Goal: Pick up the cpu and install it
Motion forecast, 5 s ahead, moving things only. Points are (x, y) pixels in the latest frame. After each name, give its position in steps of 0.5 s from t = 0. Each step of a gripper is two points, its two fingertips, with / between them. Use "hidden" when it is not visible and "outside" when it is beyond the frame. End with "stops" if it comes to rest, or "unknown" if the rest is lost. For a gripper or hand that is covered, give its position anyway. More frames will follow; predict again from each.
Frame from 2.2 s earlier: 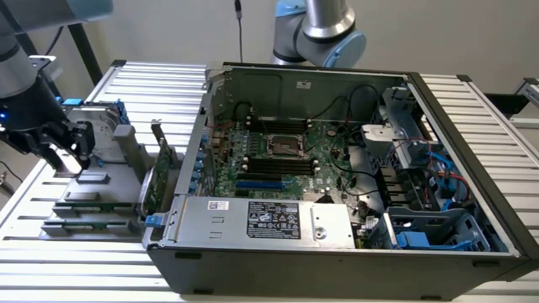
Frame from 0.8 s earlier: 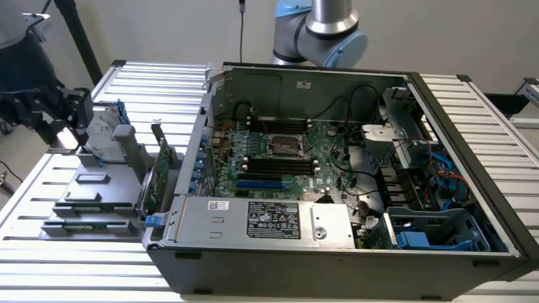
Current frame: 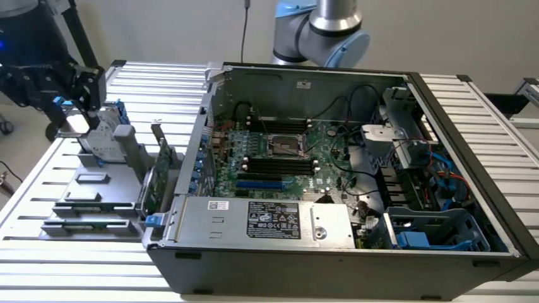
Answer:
square silver CPU: (75, 125) (87, 121) (98, 116) (110, 111) (124, 109) (140, 109) (156, 109) (172, 109) (188, 108) (204, 108) (219, 108)
gripper: (94, 126)/(65, 125) (103, 115)/(72, 114) (114, 108)/(82, 107) (129, 108)/(97, 107) (144, 108)/(113, 107) (160, 108)/(129, 107) (175, 109)/(144, 107) (191, 109)/(160, 107) (206, 108)/(176, 107) (221, 108)/(191, 107) (236, 108)/(207, 107)

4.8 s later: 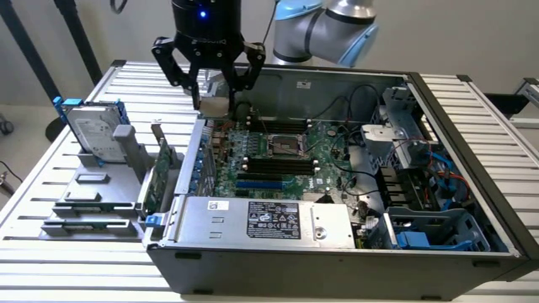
square silver CPU: (214, 108) (227, 107) (239, 106) (250, 104) (258, 103) (265, 101) (271, 99) (276, 99) (282, 101) (284, 104) (285, 106)
gripper: (231, 108)/(201, 107) (244, 107)/(215, 106) (254, 107)/(226, 106) (264, 106)/(237, 105) (272, 104)/(246, 103) (278, 102)/(253, 101) (283, 100)/(259, 99) (289, 100)/(266, 99) (294, 102)/(271, 101) (296, 106)/(273, 105) (297, 108)/(274, 107)

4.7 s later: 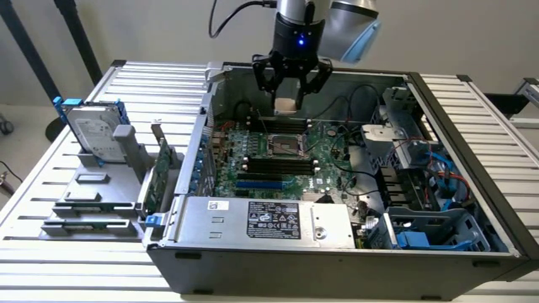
square silver CPU: (285, 105) (286, 107) (287, 109) (287, 111) (288, 112) stops

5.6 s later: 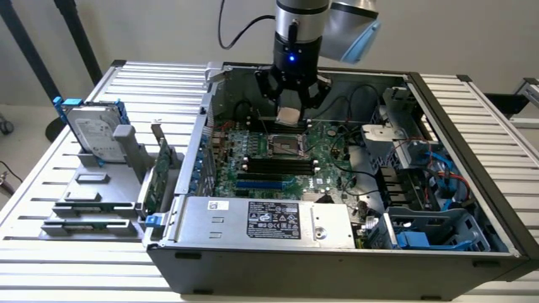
square silver CPU: (288, 116) (288, 117) (288, 118) (288, 120) (288, 121) (288, 122) (288, 123) stops
gripper: (300, 119)/(279, 114) (300, 120)/(279, 114) (300, 122)/(280, 115) (300, 123)/(281, 115) (300, 125)/(282, 116) (299, 127)/(283, 116) (299, 128)/(284, 117) (298, 130)/(285, 118) (298, 132)/(286, 119) stops

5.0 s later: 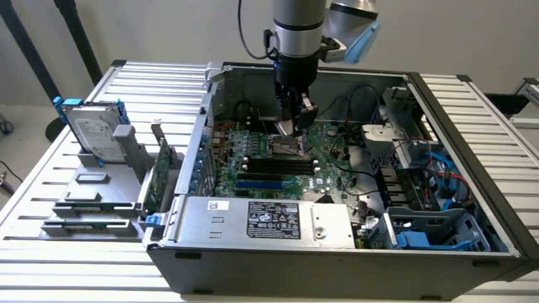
gripper: (296, 135)/(288, 121) (295, 137)/(288, 123) (294, 138)/(289, 124) (293, 140)/(290, 125) (292, 141)/(291, 127) (291, 142)/(291, 128) stops

